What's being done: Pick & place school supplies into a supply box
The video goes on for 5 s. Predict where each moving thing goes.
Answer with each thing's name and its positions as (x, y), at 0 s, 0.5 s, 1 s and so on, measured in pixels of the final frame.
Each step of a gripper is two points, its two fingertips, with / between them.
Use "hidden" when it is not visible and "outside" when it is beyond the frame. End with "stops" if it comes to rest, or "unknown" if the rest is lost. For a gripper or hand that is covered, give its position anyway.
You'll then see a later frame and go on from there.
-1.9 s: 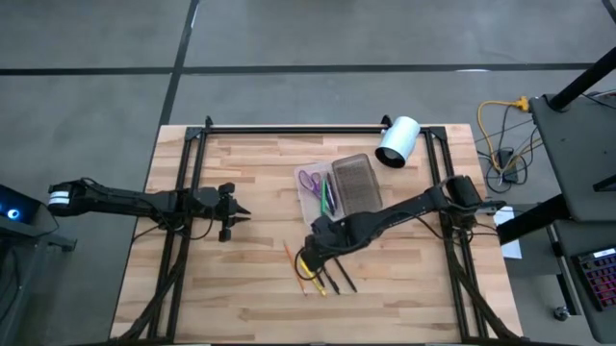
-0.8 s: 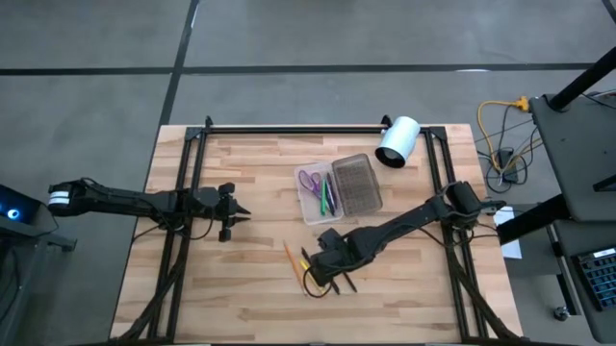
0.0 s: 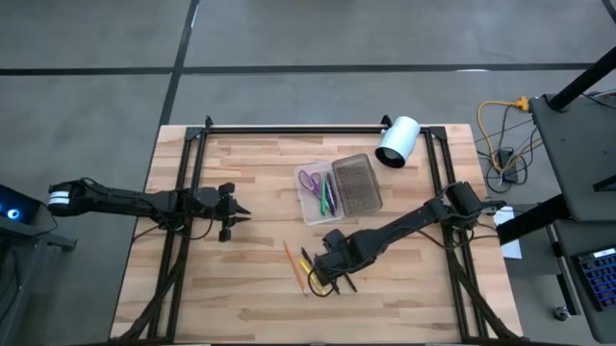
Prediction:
black pen: (345, 273) (345, 273) (347, 273) (338, 263) (329, 253) (326, 235) (328, 211) (330, 196) stops
robot's right gripper: (335, 264)/(338, 261) (339, 265)/(342, 263) (343, 265)/(346, 263) (341, 264)/(342, 264) (327, 250)/(327, 250) (316, 224)/(317, 223) (317, 196)/(317, 195) (328, 184)/(328, 184) (329, 185)/(331, 184) (328, 185)/(331, 184) (321, 183)/(324, 182)

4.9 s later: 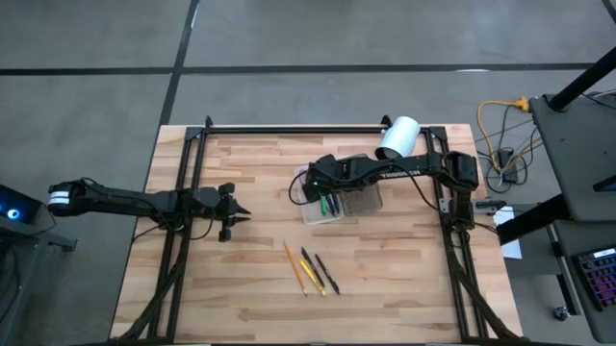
robot's right gripper: (322, 184)/(325, 183) (318, 192)/(322, 190) (315, 208)/(318, 207) (300, 227)/(304, 226) (292, 245)/(295, 244) (284, 261)/(287, 260) (297, 275)/(300, 273) (318, 276)/(321, 274) (317, 266)/(321, 264) stops

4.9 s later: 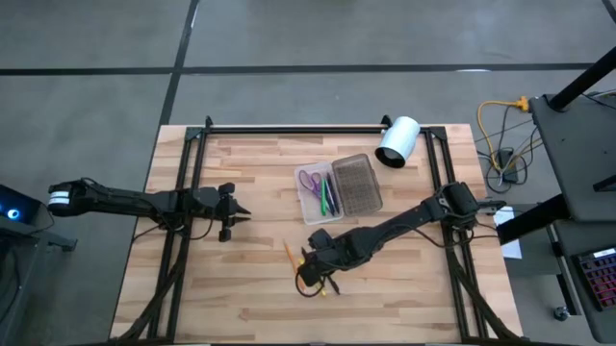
robot's right gripper: (313, 264)/(316, 262) (317, 267)/(320, 265) (323, 270)/(326, 267) (322, 272)/(325, 270) (329, 270)/(330, 268) (332, 264)/(333, 262) (328, 261)/(328, 261) (310, 246)/(310, 245) (306, 220)/(307, 220) (318, 200)/(318, 200) (325, 190)/(326, 190)

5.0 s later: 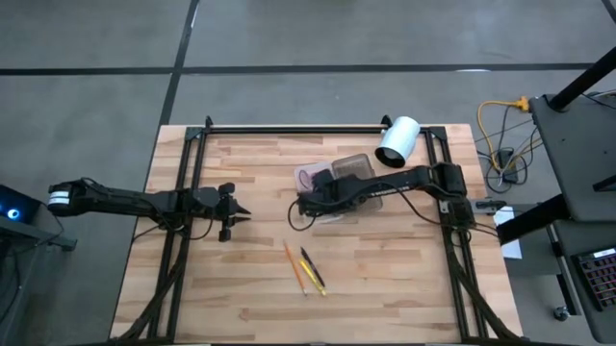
robot's right gripper: (325, 190)/(326, 190) (325, 188)/(326, 187) (324, 188)/(327, 187) (323, 189)/(327, 187) (319, 198)/(322, 195) (314, 210)/(318, 208) (305, 233)/(309, 230) (281, 255)/(284, 252) (289, 263)/(292, 261) (307, 261)/(310, 258) (304, 259)/(307, 257)

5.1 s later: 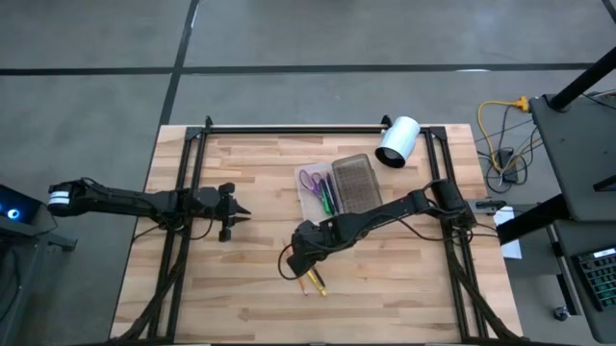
dark gray pen: (313, 267) (313, 267) (316, 265) (327, 260) (329, 258) (330, 257) (321, 244) (312, 220) (321, 199) (326, 195) (328, 195)
robot's right gripper: (303, 259)/(306, 257) (302, 259)/(305, 257) (309, 260)/(312, 258) (324, 253)/(326, 250) (324, 250)/(326, 248) (325, 251)/(326, 251) (315, 240)/(315, 240) (303, 213)/(304, 213) (314, 194)/(314, 193) (321, 187)/(323, 186) (326, 188)/(328, 187)

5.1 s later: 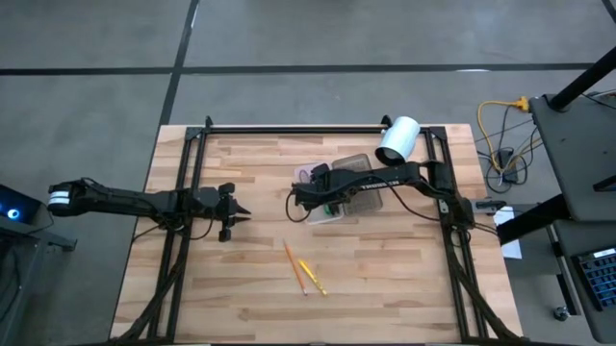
robot's right gripper: (327, 188)/(329, 187) (327, 189)/(331, 187) (325, 189)/(331, 185) (324, 192)/(327, 186) (310, 253)/(307, 246) (322, 237)/(319, 230) (348, 222)/(346, 216) (364, 218)/(363, 212) (392, 213)/(391, 207) (404, 203)/(403, 198) (405, 207)/(404, 201)

